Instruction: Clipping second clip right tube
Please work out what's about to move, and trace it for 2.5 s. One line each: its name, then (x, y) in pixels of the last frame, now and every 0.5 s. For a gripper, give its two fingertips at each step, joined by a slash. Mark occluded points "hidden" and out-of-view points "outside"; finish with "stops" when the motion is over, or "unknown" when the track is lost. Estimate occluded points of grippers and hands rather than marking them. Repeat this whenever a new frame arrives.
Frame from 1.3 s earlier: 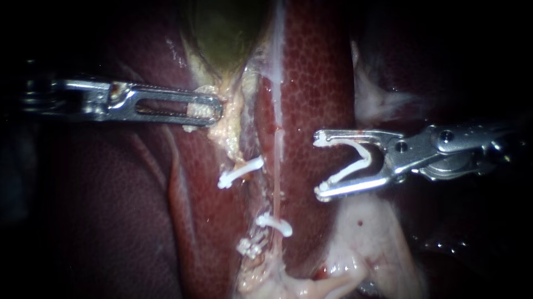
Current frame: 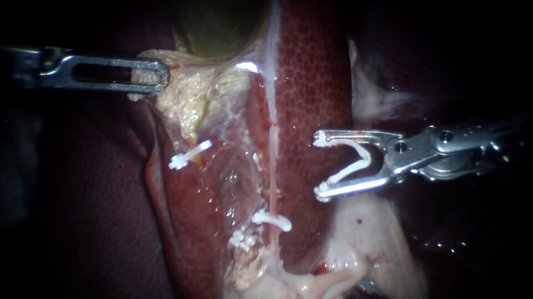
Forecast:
white surgical clip: (344, 162) (317, 182) (291, 203) (276, 211) (270, 211) (266, 211)
right gripper: (315, 136)/(316, 195) (291, 160)/(292, 212) (268, 184)/(268, 230) (254, 198)/(254, 232) (248, 205)/(247, 224) (244, 209)/(243, 219)

